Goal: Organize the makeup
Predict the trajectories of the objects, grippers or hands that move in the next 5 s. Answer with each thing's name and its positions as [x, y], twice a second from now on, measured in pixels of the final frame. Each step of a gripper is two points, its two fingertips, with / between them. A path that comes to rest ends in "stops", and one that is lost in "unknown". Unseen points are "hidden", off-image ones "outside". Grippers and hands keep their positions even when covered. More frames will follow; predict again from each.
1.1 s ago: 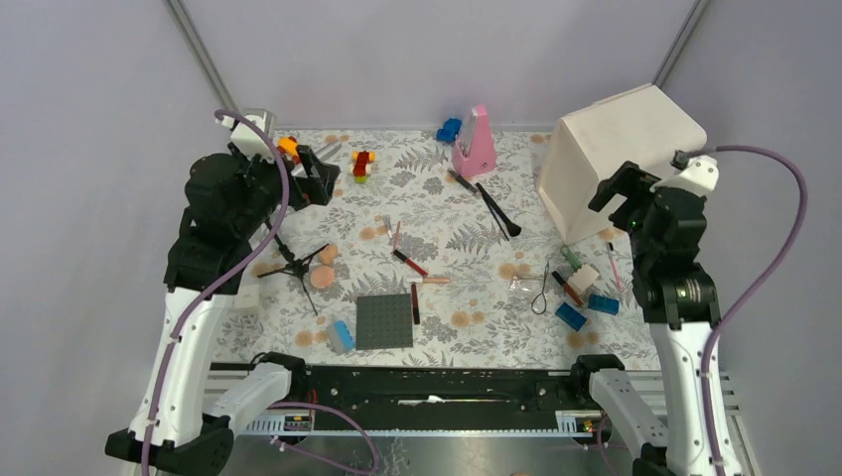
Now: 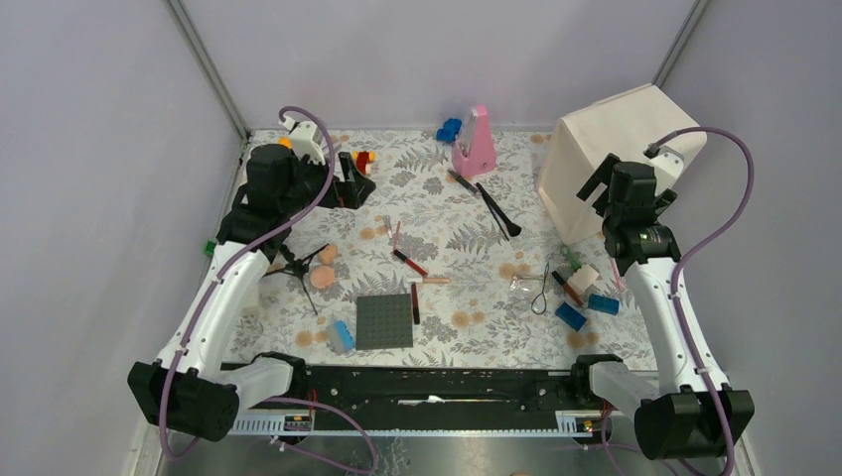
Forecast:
cream drawer organizer: [620, 162] [614, 162] [609, 162] [604, 162] [599, 162] [593, 162] [588, 162] [583, 162] [578, 162] [572, 162] [567, 162]
large black powder brush: [500, 212] [498, 213] [495, 214] [493, 216] [491, 217] [488, 218] [486, 220] [484, 221] [481, 222] stops
thin black makeup brush: [495, 217] [492, 219] [489, 220] [486, 222] [483, 224] [481, 226] [478, 227] [475, 229] [472, 231] stops
dark grey makeup pen: [463, 181] [457, 183] [450, 185] [444, 187] [438, 188] [431, 190] [425, 192] [419, 193] [412, 195] [406, 197] [400, 199]
robot's right gripper: [595, 185]/[631, 207] [592, 175]/[625, 197] [603, 181]/[622, 193] [614, 188]/[622, 192] [592, 186]/[600, 189] [570, 189]/[578, 190] [550, 194]/[558, 194] [552, 201]/[590, 204] [580, 198]/[618, 209] [619, 192]/[655, 210] [626, 190]/[660, 210]

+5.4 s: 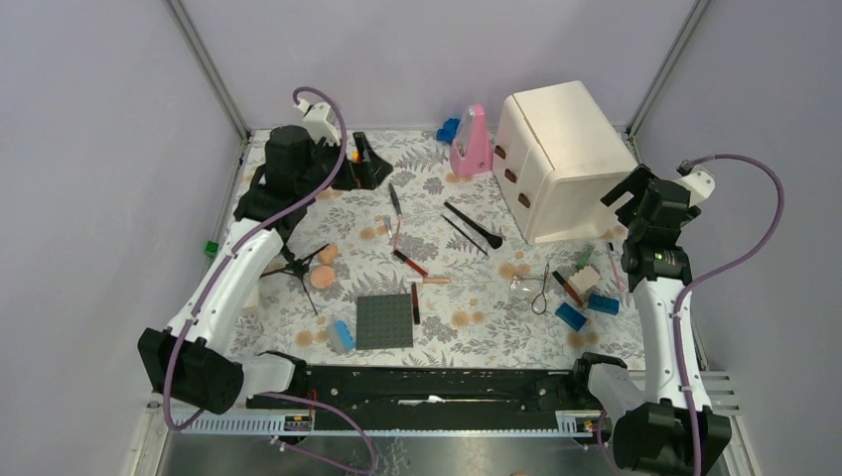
cream drawer organizer: [563, 162] [566, 164] [569, 166] [572, 168] [575, 170] [578, 172] [580, 175] stops
dark grey makeup pen: [395, 200] [400, 198] [405, 197] [409, 196] [414, 194] [419, 193] [424, 192] [429, 190] [434, 189] stops
robot's left gripper: [359, 165]/[392, 167] [419, 99]/[449, 103] [451, 108]/[476, 114] [449, 113]/[473, 122] [443, 117]/[467, 127] [435, 131]/[460, 141] [432, 127]/[457, 139] [429, 128]/[455, 140] stops
robot's right gripper: [618, 188]/[650, 213] [598, 180]/[621, 207] [594, 164]/[604, 195] [593, 160]/[596, 188] [593, 159]/[595, 182] [594, 161]/[595, 171] [597, 160]/[598, 169] [609, 153]/[611, 163] [619, 143]/[625, 152] [630, 142]/[638, 151] [644, 148]/[654, 157]

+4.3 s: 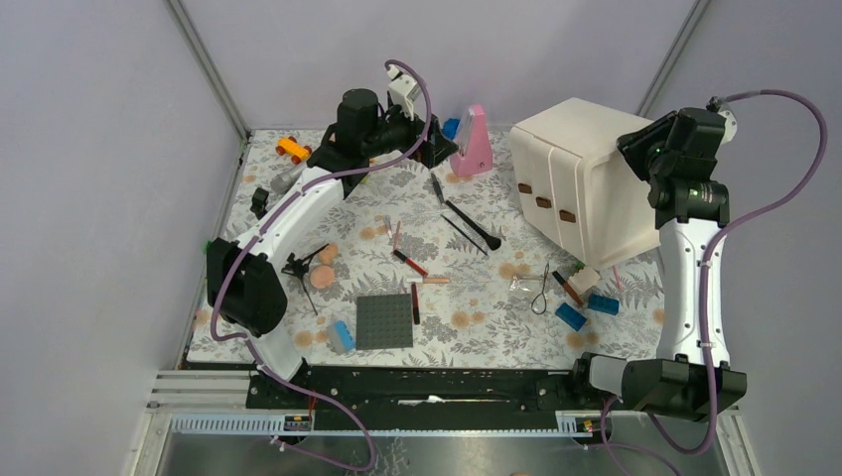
cream drawer organizer: [588, 180] [586, 178] [584, 176] [582, 174] [580, 172] [578, 169] [576, 167] [575, 165] [573, 163] stops
green cosmetic tube: [578, 264] [580, 264] [583, 265] [586, 265] [589, 265] [592, 265] [595, 265] [598, 265] [601, 265] stops
robot's left gripper: [432, 127]/[458, 146] [432, 127]/[458, 146] [431, 130]/[457, 149] [431, 138]/[457, 155] [439, 146]/[464, 164] [454, 176]/[479, 194] [437, 164]/[465, 184] [422, 175]/[452, 197] [409, 189]/[439, 212] [405, 196]/[435, 219] [404, 197]/[434, 221]
robot's right gripper: [625, 138]/[632, 147] [640, 146]/[649, 155] [641, 142]/[650, 150] [631, 125]/[636, 130] [606, 123]/[611, 127] [591, 112]/[596, 115] [548, 116]/[554, 119] [530, 106]/[544, 113] [557, 74]/[591, 89] [641, 127]/[676, 152] [628, 147]/[657, 167]

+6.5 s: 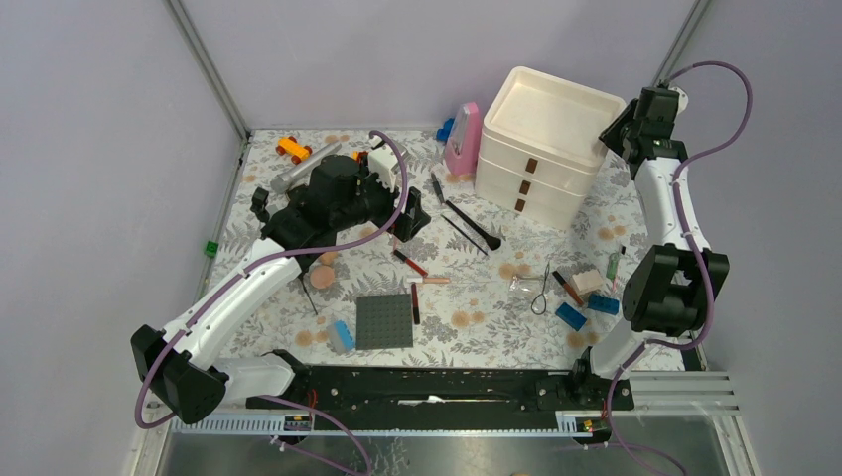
robot's left gripper: [399, 194]/[430, 218] [396, 194]/[429, 215] [385, 210]/[420, 223] [373, 207]/[411, 215] [354, 155]/[398, 159] [225, 149]/[279, 129] [195, 181]/[231, 149] [191, 248]/[207, 207] [226, 297]/[234, 257] [238, 310]/[244, 271] [244, 314]/[249, 276]
robot's right gripper: [603, 134]/[610, 139] [603, 130]/[632, 148] [611, 147]/[650, 165] [553, 163]/[587, 170] [541, 176]/[574, 182] [522, 186]/[554, 189] [512, 192]/[544, 194] [509, 195]/[541, 196] [507, 196]/[538, 198] stops

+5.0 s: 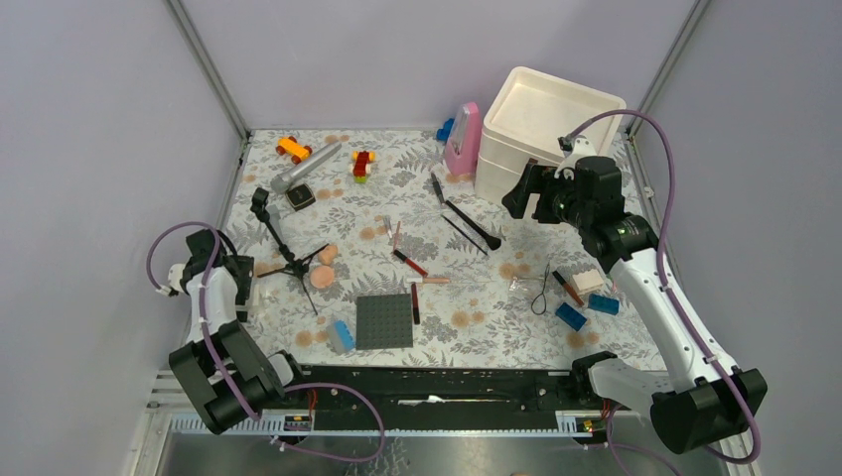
small white square box: [246, 297] [246, 297] [245, 297] hidden [308, 125] [408, 142] [409, 166] [409, 176] stops
robot's left gripper: [244, 314]/[249, 276] [248, 315]/[252, 282] [242, 298]/[245, 274] [182, 196]/[189, 167] [308, 114]/[324, 90] [402, 139]/[420, 119] [400, 170]/[415, 148] [398, 181]/[413, 159] stops
robot's right gripper: [504, 199]/[536, 201] [503, 201]/[535, 202] [504, 200]/[536, 202] [509, 195]/[542, 198] [511, 181]/[544, 179] [439, 218]/[465, 181] [425, 206]/[450, 170] [415, 208]/[435, 170] [405, 201]/[422, 167] [401, 194]/[419, 159] [406, 184]/[416, 166]

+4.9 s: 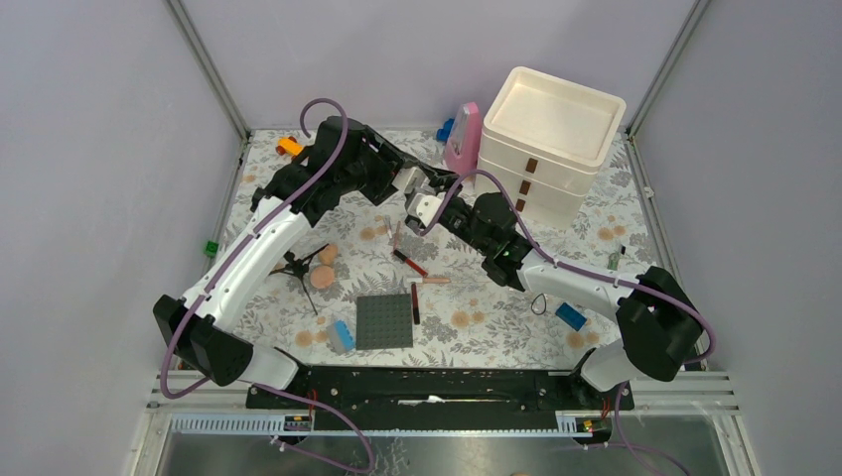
small white square box: [409, 178] [408, 174] [439, 152] [506, 103] [530, 79] [530, 85] stops
robot's left gripper: [403, 183]/[417, 161] [400, 186]/[420, 157] [376, 157]/[399, 125] [343, 186]/[378, 173] [348, 205]/[384, 206] [350, 205]/[386, 208] [352, 206]/[387, 208] [352, 210]/[388, 213] [354, 212]/[389, 215] [355, 215]/[390, 217] [350, 221]/[385, 219]
robot's right gripper: [405, 186]/[417, 164] [405, 189]/[416, 167] [434, 172]/[449, 151] [507, 113]/[526, 94] [527, 90]/[543, 75] [523, 95]/[536, 82] [523, 96]/[537, 80] [527, 91]/[550, 70] [536, 83]/[562, 62] [554, 58]/[589, 44] [597, 107]/[634, 124]

